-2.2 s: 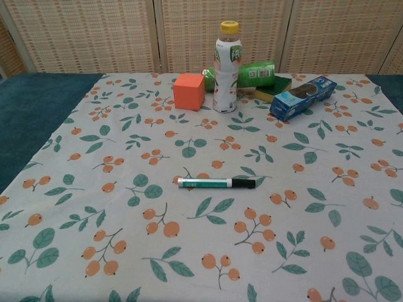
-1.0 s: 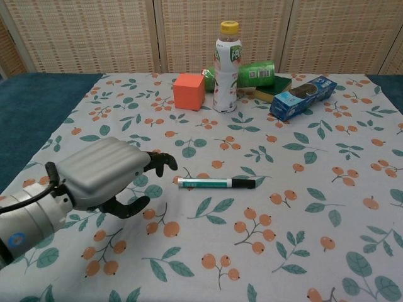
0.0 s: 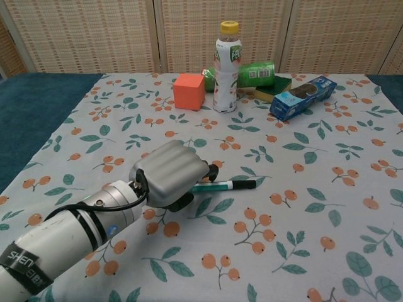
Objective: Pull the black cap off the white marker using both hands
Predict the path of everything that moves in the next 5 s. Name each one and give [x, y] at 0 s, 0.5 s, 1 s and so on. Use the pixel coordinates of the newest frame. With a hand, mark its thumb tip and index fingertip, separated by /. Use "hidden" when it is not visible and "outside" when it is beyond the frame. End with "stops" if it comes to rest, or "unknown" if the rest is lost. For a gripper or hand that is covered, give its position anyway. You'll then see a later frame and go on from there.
white marker with green label: [208, 187] [206, 186] [208, 180] [215, 177] [224, 176] [229, 176] [229, 176] [229, 176] [231, 177] [230, 175] [231, 173]
black marker cap: [244, 184] [243, 185] [248, 178] [258, 174] [268, 174] [275, 174] [275, 173] [275, 172] [277, 173] [276, 173] [277, 169]
left robot hand: [192, 196]/[212, 180] [190, 193]/[203, 180] [192, 187]/[203, 174] [198, 185]/[209, 172] [206, 185]/[218, 171] [211, 184]/[223, 171] [212, 184]/[223, 170] [212, 184]/[224, 170] [214, 185]/[225, 171] [213, 183]/[225, 170] [214, 182]/[225, 168]
right robot hand: outside outside [390, 182]/[355, 122] [342, 182]/[318, 138] [300, 180]/[286, 152] [284, 178]/[275, 159] [277, 179]/[270, 164] [275, 179]/[270, 165] [275, 178]/[273, 166] [274, 178]/[274, 167] [276, 174]/[274, 163]

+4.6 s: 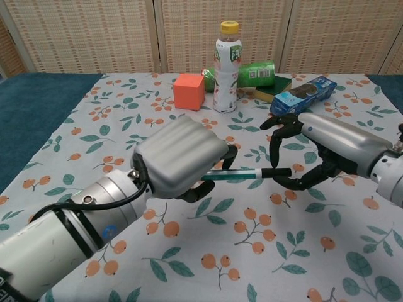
white marker with green label: [230, 174] [232, 172] [233, 173] [229, 167] [228, 165] [228, 165] [227, 165] [202, 167] [187, 171] [185, 176] [185, 176]
black marker cap: [276, 172] [278, 169] [280, 175] [277, 172] [275, 170] [278, 171] [283, 165] [299, 173] [301, 189] [288, 203] [288, 203]
left robot hand: [213, 183]/[225, 169] [214, 182]/[225, 167] [215, 180]/[225, 167] [211, 174]/[222, 161] [210, 171]/[221, 158] [210, 171]/[221, 159] [209, 171]/[219, 159] [186, 172]/[195, 161] [171, 174]/[184, 160] [156, 171]/[181, 138] [133, 161]/[166, 111]
right robot hand: [275, 177]/[275, 167] [276, 174]/[273, 162] [278, 167]/[275, 165] [285, 164]/[274, 158] [284, 169]/[271, 162] [280, 177]/[269, 169] [284, 171]/[276, 165] [306, 174]/[300, 169] [321, 174]/[311, 156] [324, 171]/[306, 133] outside

